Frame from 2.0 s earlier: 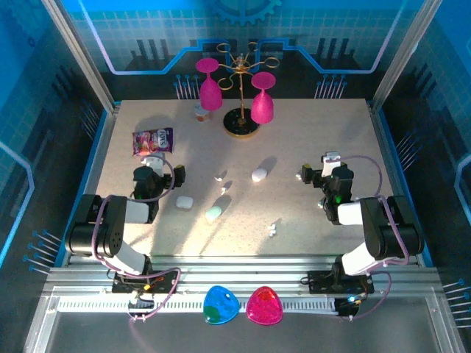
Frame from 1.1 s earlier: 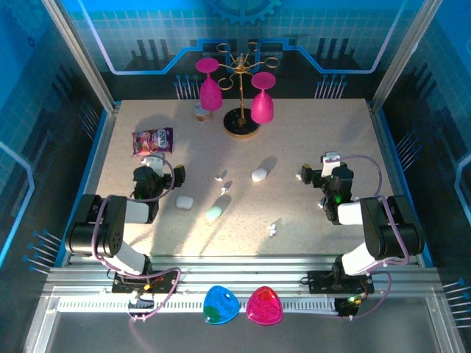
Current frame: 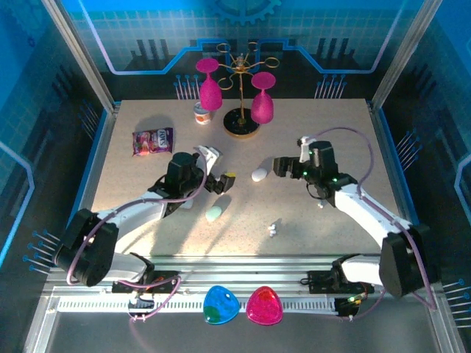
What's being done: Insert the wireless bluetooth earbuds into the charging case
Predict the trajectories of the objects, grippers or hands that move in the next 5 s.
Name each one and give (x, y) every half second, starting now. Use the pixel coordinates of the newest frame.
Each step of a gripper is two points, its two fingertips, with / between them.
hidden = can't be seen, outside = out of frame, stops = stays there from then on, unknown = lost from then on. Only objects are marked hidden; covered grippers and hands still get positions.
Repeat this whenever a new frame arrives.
white oval charging case: (259, 175) (259, 175) (259, 175) (260, 175) (260, 176) (271, 168) (273, 167) (275, 166) (277, 159) (279, 150) (280, 145)
robot's left gripper: (215, 158)/(234, 174) (246, 164)/(261, 179) (252, 168)/(264, 180) (253, 175)/(260, 183) (254, 178)/(259, 183) (266, 168)/(269, 175) (272, 171)/(274, 179) (271, 166)/(275, 182) (273, 144)/(280, 166) (274, 139)/(279, 156) (276, 139)/(278, 153)
robot's right gripper: (278, 161)/(301, 161) (283, 169)/(306, 173) (296, 173)/(319, 179) (297, 176)/(319, 182) (298, 173)/(319, 182) (292, 168)/(300, 181) (280, 166)/(283, 176) (280, 166)/(281, 169) (287, 147)/(286, 151) (289, 142)/(287, 146) (286, 142)/(284, 146)

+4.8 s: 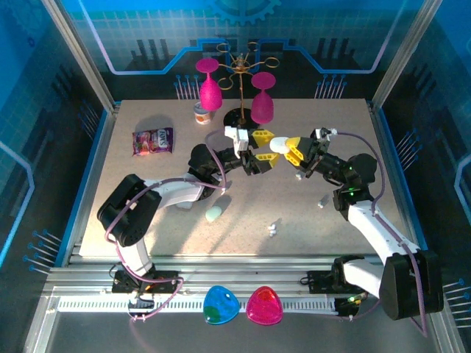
white oval charging case: (280, 145) (280, 145) (280, 145) (270, 143) (266, 153) (263, 157) (262, 159) (260, 151) (256, 155) (254, 159) (250, 162)
robot's left gripper: (275, 137)/(279, 154) (276, 141)/(278, 153) (277, 143)/(278, 151) (265, 141)/(267, 148) (260, 153)/(261, 160) (259, 159)/(260, 166) (259, 162)/(259, 170) (257, 153)/(258, 159) (254, 159)/(255, 165) (251, 160)/(252, 168) (249, 166)/(250, 174)
robot's right gripper: (287, 143)/(285, 147) (285, 143)/(283, 147) (286, 140)/(281, 148) (286, 142)/(287, 152) (267, 166)/(278, 144) (261, 161)/(277, 140) (270, 148)/(288, 131) (286, 142)/(302, 126) (296, 156)/(316, 157) (296, 184)/(318, 189) (291, 192)/(309, 198)

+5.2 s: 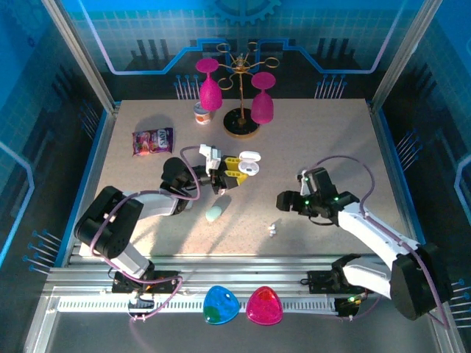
white oval charging case: (249, 163) (248, 163) (247, 163) (247, 163) (247, 163) (247, 163) (246, 163) (245, 161) (240, 156) stops
white earbud: (272, 227) (272, 227) (271, 227) (269, 227) (268, 228) (268, 229) (267, 228) (261, 227) stops
robot's left gripper: (246, 165)/(247, 173) (245, 165)/(245, 172) (244, 165)/(245, 172) (244, 164)/(244, 172) (244, 164)/(244, 172) (244, 164)/(244, 172) (244, 164)/(244, 172) (243, 165)/(244, 172) (239, 160)/(240, 167) (234, 159)/(236, 166) (234, 159)/(236, 166)
robot's right gripper: (280, 202)/(297, 206) (273, 223)/(283, 225) (269, 222)/(278, 225) (265, 221)/(273, 223) (266, 223)/(273, 225) (265, 225)/(272, 227) (264, 224)/(271, 226) (262, 223)/(268, 225) (259, 218)/(265, 220) (254, 222)/(261, 221) (251, 222)/(259, 222)

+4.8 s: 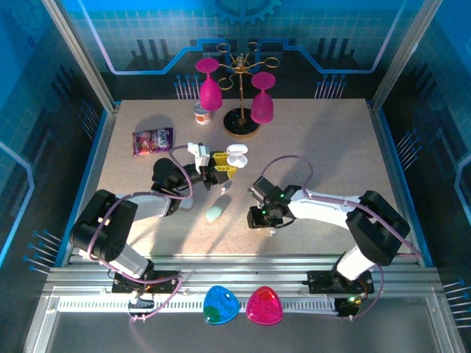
white oval charging case: (237, 156) (236, 155) (232, 151) (229, 148) stops
white earbud: (260, 226) (260, 225) hidden hidden hidden hidden hidden hidden (267, 218) stops
robot's left gripper: (234, 159)/(236, 166) (233, 158)/(235, 165) (231, 155)/(233, 162) (226, 152)/(229, 158) stops
robot's right gripper: (252, 224)/(260, 223) (251, 221)/(259, 220) (256, 220)/(264, 218) (255, 220)/(263, 218) (256, 223)/(263, 220) (253, 223)/(259, 220) (262, 217)/(268, 215) (268, 217)/(277, 215) (271, 221)/(277, 223) (268, 217)/(274, 219) (264, 211)/(272, 212)

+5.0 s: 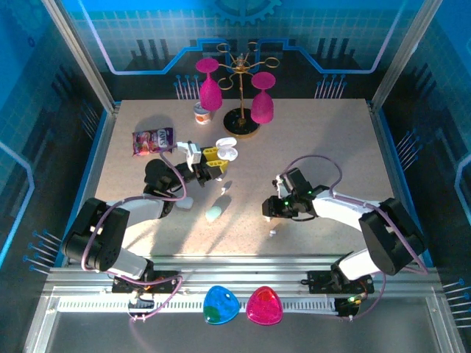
white earbud: (267, 218) (266, 221) (265, 222) (264, 225) (265, 228) (265, 229) (267, 227) hidden hidden hidden hidden
robot's right gripper: (264, 211)/(272, 212) (262, 216)/(270, 216) (260, 217)/(267, 217) (261, 220)/(266, 219) (262, 224)/(266, 223) (262, 225)/(267, 225) (264, 226)/(267, 225) (280, 203)/(282, 202) (293, 197)/(295, 197) (294, 195)/(295, 195) (284, 186)/(286, 186)

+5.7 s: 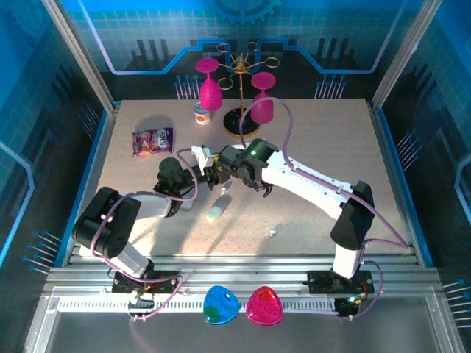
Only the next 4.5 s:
robot's left gripper: (233, 159)/(236, 165) (233, 160)/(236, 166) (233, 160)/(236, 166) (237, 166)/(239, 172) (239, 170)/(239, 176) (239, 170)/(239, 176) (239, 168)/(239, 174) (238, 165)/(238, 171) (235, 163)/(236, 169) (233, 165)/(235, 172)
robot's right gripper: (276, 175)/(277, 174) (277, 172)/(278, 171) (268, 169)/(270, 168) (256, 167)/(257, 166) (248, 168)/(249, 167) (245, 168)/(246, 167) (241, 169)/(249, 164) (256, 181)/(272, 173) (283, 209)/(296, 211) (272, 227)/(283, 230)

